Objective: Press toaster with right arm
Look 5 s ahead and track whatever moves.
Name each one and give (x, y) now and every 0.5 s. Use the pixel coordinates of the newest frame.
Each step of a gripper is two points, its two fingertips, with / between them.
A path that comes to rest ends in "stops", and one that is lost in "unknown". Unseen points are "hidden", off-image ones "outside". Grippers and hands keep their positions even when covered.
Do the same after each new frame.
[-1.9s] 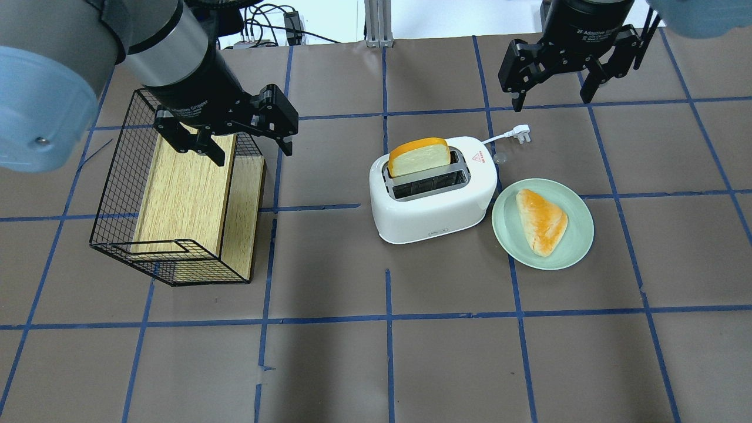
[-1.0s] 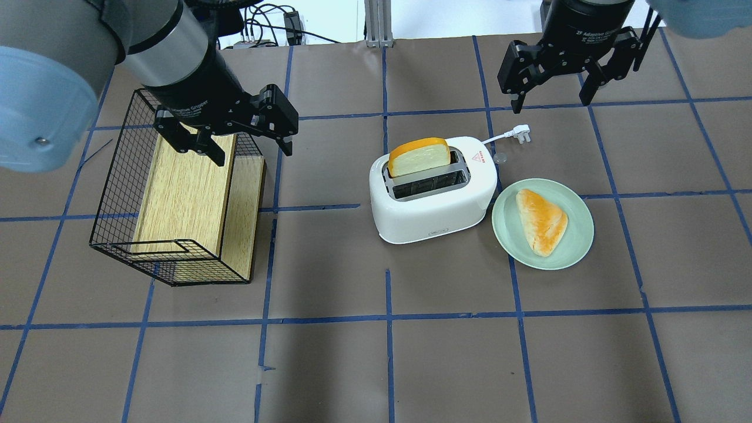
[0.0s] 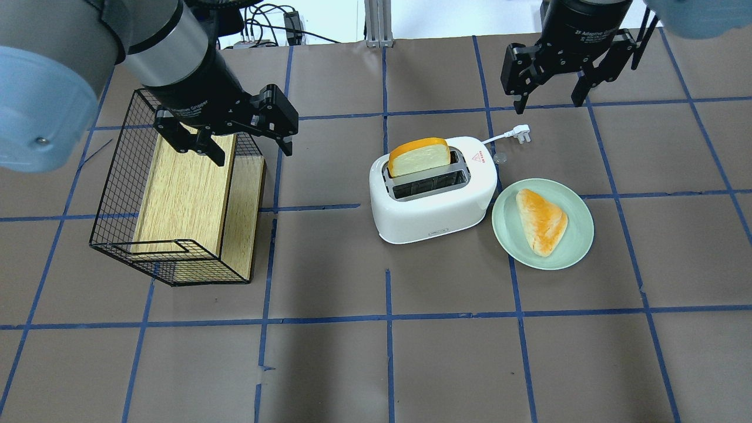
right gripper: (519, 113)/(577, 105) (525, 106)/(551, 104) (525, 97)/(531, 99) (520, 103)/(526, 105) (517, 122)/(524, 123) (514, 139)/(521, 142) (506, 158)/(513, 159) (503, 166)/(510, 167) stops

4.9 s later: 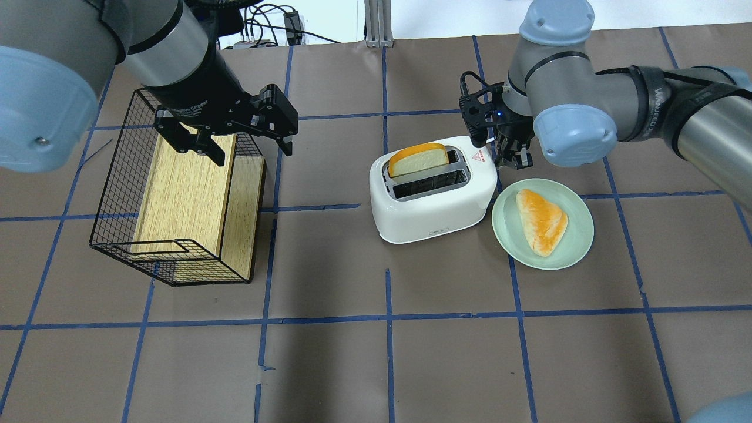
right gripper: (498, 165)/(505, 166) (497, 167)/(505, 169) (498, 172)/(505, 173) (499, 175)/(506, 177) (499, 172)/(506, 173) (500, 163)/(507, 164) (504, 148)/(511, 151) (506, 142)/(515, 147) (522, 122)/(531, 125) (518, 120)/(553, 120) (514, 119)/(572, 117)

